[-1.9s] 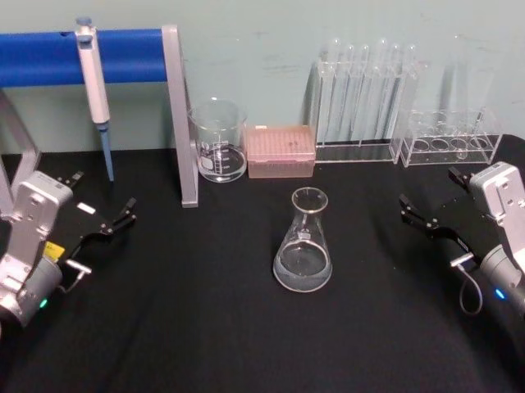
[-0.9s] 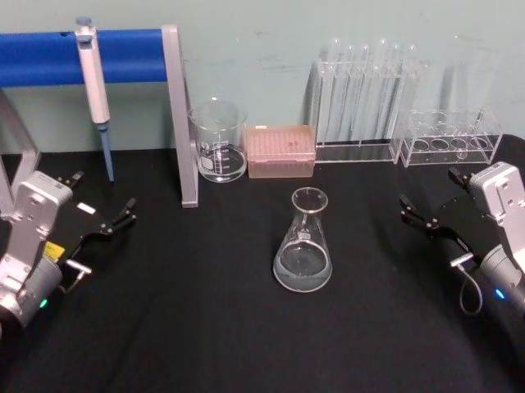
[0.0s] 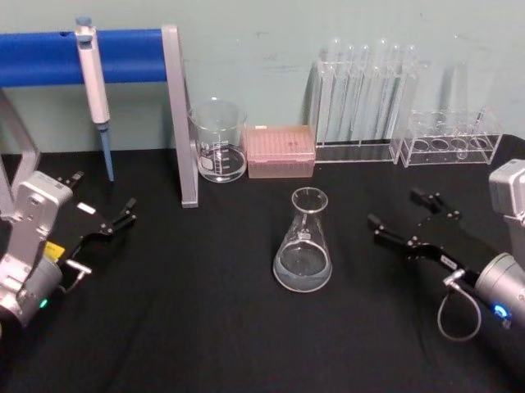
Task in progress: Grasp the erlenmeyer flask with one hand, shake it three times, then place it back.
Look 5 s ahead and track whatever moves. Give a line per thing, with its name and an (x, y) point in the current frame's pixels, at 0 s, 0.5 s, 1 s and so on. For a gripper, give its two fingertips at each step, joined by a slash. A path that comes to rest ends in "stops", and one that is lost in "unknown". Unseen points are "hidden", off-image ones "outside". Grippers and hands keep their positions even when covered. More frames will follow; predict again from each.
glass erlenmeyer flask: (304, 242) (304, 242) (304, 242) (304, 242) (304, 242) (304, 242) (304, 242) (305, 242) (310, 227) (321, 184) (332, 154)
robot's right gripper: (375, 221)/(416, 195) (339, 242)/(377, 213) (310, 246)/(346, 215) (291, 229)/(327, 198) (281, 223)/(317, 192) (281, 222)/(317, 191) (283, 220)/(314, 193) (290, 213)/(307, 199) (295, 201)/(312, 188) (307, 151)/(327, 138) (320, 116)/(342, 103)

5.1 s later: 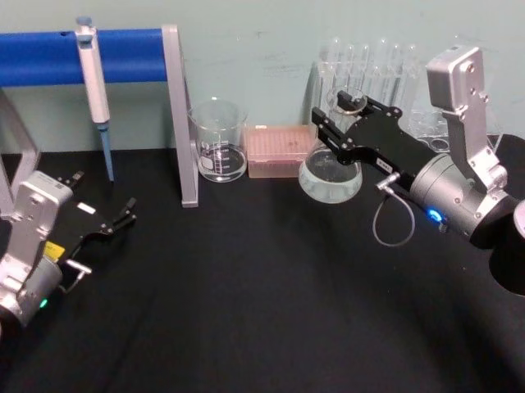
glass erlenmeyer flask: (335, 149) (336, 152) (307, 173) (275, 202) (259, 218) (271, 206) (309, 179) (345, 161) (360, 157) (333, 172) (296, 192)
robot's right gripper: (321, 114)/(343, 101) (324, 118)/(346, 105) (294, 137)/(315, 123) (255, 171)/(274, 153) (237, 191)/(253, 171) (248, 179)/(265, 160) (295, 146)/(314, 131) (334, 127)/(354, 115) (351, 123)/(372, 111) (339, 128)/(360, 116) (282, 151)/(301, 136)

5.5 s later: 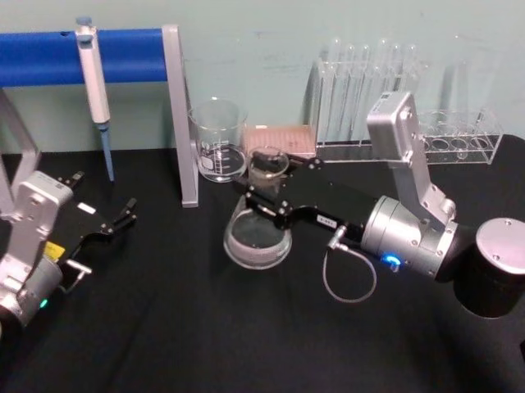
glass erlenmeyer flask: (259, 211) (248, 228) (260, 216) (297, 183) (330, 166) (353, 158) (360, 156) (347, 159) (314, 170) (303, 182) (292, 194)
robot's right gripper: (241, 180)/(258, 161) (219, 209)/(234, 186) (237, 188)/(252, 168) (284, 149)/(302, 134) (320, 130)/(340, 117) (341, 124)/(362, 113) (349, 123)/(370, 112) (334, 125)/(355, 113) (302, 137)/(322, 123) (280, 154)/(298, 138) (275, 161)/(292, 145)

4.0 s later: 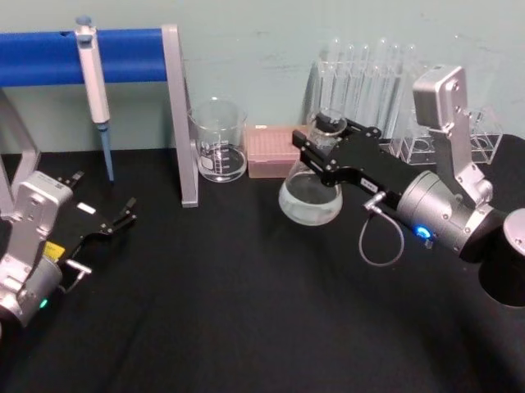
glass erlenmeyer flask: (314, 170) (303, 182) (292, 194) (285, 207) (284, 220) (283, 229) (283, 234) (284, 236) stops
robot's right gripper: (302, 137)/(322, 123) (280, 154)/(298, 138) (275, 161)/(292, 145) (269, 179)/(285, 163) (267, 192)/(282, 177) (266, 201)/(281, 186) (266, 206)/(282, 191) (267, 209)/(282, 194) (268, 210)/(283, 195) (264, 212)/(286, 192) (259, 219)/(293, 187)

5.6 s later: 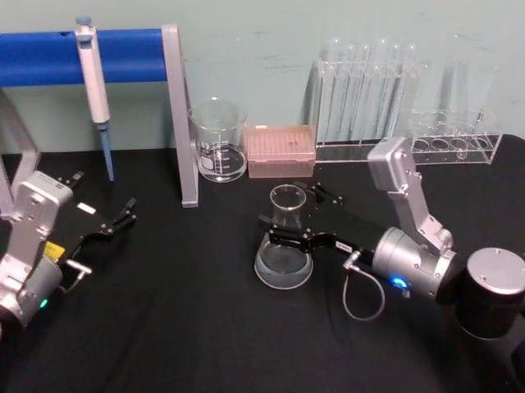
robot's right gripper: (266, 221)/(300, 189) (291, 233)/(324, 199) (326, 230)/(361, 197) (344, 193)/(386, 167) (349, 165)/(396, 149) (349, 175)/(394, 162) (345, 181)/(390, 168) stops

